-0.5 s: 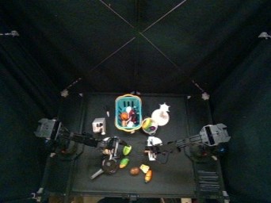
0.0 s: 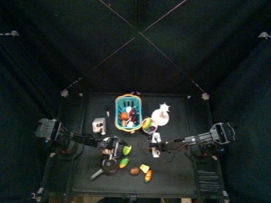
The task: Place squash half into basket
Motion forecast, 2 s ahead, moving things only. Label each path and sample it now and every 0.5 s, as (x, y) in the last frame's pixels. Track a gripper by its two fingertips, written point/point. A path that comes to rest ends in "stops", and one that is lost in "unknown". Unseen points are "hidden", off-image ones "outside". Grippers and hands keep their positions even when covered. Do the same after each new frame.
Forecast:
yellow-orange squash half: hidden (147, 122) (148, 120) (141, 116) hidden
robot's right gripper: (148, 148)/(148, 140) (148, 133)/(150, 125) (145, 129)/(147, 121) (140, 120)/(143, 112) (127, 119)/(130, 111)

